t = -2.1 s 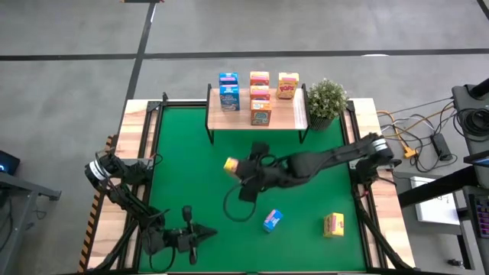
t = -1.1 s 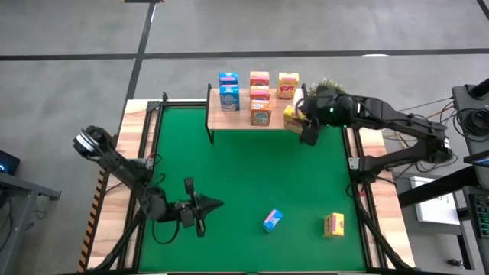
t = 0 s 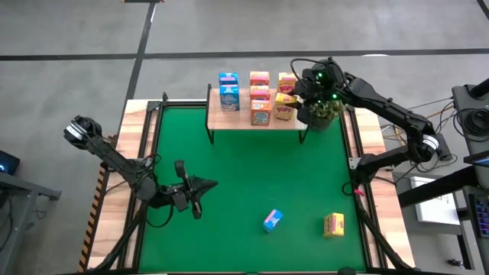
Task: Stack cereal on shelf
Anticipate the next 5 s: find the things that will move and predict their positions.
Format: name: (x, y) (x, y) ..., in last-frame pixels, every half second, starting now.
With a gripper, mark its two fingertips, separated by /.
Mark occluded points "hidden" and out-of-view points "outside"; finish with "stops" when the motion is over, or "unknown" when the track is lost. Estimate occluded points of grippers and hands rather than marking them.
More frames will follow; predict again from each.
robot's right gripper: (285, 104)/(286, 96) (285, 104)/(286, 96) (285, 102)/(288, 91) (281, 113)/(281, 108) (283, 128)/(284, 127) (278, 121)/(279, 121) (279, 114)/(279, 114) (281, 114)/(281, 114) (282, 115)/(282, 115) (288, 114)/(288, 114) (281, 115)/(281, 114)

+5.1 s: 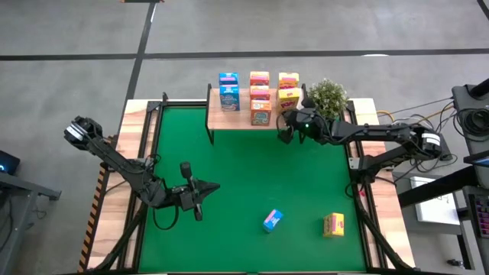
robot's left gripper: (219, 185)/(219, 185) (219, 185)/(219, 185) (219, 185)/(219, 185) (219, 185)/(219, 185) (219, 185)/(219, 185) (219, 184)/(219, 184) (226, 192)/(226, 192) (238, 192)/(238, 192) (247, 196)/(247, 196) (251, 198)/(251, 198) (262, 210)/(264, 213)
robot's right gripper: (281, 113)/(281, 112) (283, 110)/(283, 109) (282, 107)/(282, 107) (280, 105)/(280, 105) (277, 107)/(277, 107) (275, 127)/(275, 127) (276, 149)/(276, 149) (283, 151)/(283, 151) (296, 147)/(296, 146) stops

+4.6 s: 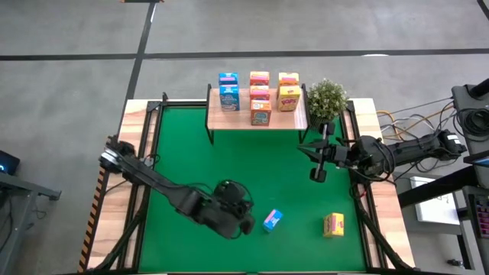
blue cereal box: (273, 221) (273, 221) (273, 221) (273, 220) (272, 219) (272, 221) (269, 222) (262, 217) (253, 209) (239, 195) (225, 168)
robot's left gripper: (252, 202)/(252, 202) (263, 212)/(268, 218) (265, 208)/(276, 224) (266, 208)/(277, 223) (266, 210)/(275, 226) (268, 215)/(273, 223) (269, 221)/(269, 228) (263, 217)/(262, 223) (255, 211)/(254, 218) (237, 196)/(236, 203) (216, 166)/(217, 173)

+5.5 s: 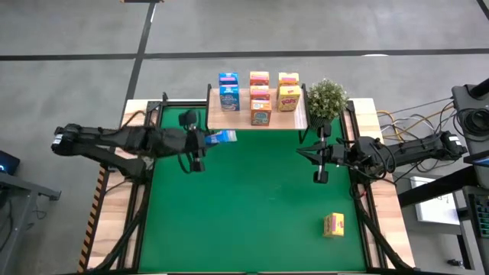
blue cereal box: (222, 137) (227, 119) (227, 113) (229, 111) stops
robot's left gripper: (215, 134)/(217, 142) (223, 111)/(224, 119) (225, 107)/(225, 114) (228, 105)/(229, 111) (228, 103)/(228, 113) (220, 95)/(222, 107) (218, 94)/(220, 105) (221, 93)/(223, 105) (215, 94)/(216, 98) (209, 96)/(209, 96) (213, 99)/(213, 99)

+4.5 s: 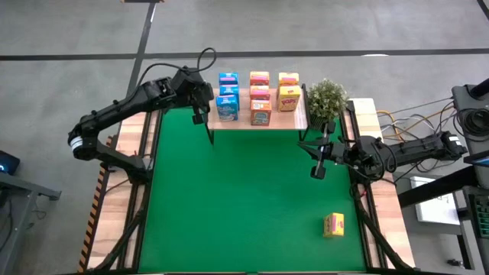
robot's left gripper: (209, 96)/(209, 96) (213, 99)/(213, 99) (216, 99)/(216, 99) (217, 97)/(217, 97) (214, 109)/(214, 109) (230, 161)/(230, 161) (215, 180)/(215, 180) (204, 175)/(204, 175) stops
robot's right gripper: (297, 143)/(297, 143) (297, 143)/(297, 143) (297, 143)/(297, 143) (297, 143)/(297, 143) (297, 143)/(297, 143) (297, 143)/(297, 143) (297, 158)/(297, 158) (292, 171)/(292, 170) (301, 170)/(301, 170) (332, 201)/(332, 201) (338, 220)/(343, 218)

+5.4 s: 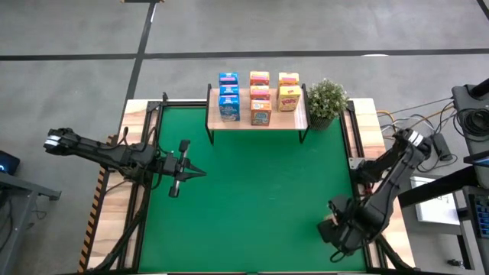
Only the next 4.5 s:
yellow cereal box: (334, 225) (334, 225) (326, 221) (306, 208) (290, 168) (293, 125) (291, 114) (290, 113) hidden hidden
robot's right gripper: (334, 230)/(345, 225) (331, 228)/(344, 223) (333, 227)/(341, 224) (311, 210)/(317, 206) (293, 175)/(297, 169) (297, 130)/(300, 122) (297, 122)/(297, 114) (292, 124)/(291, 116) (289, 120)/(288, 113) (288, 124)/(287, 117)

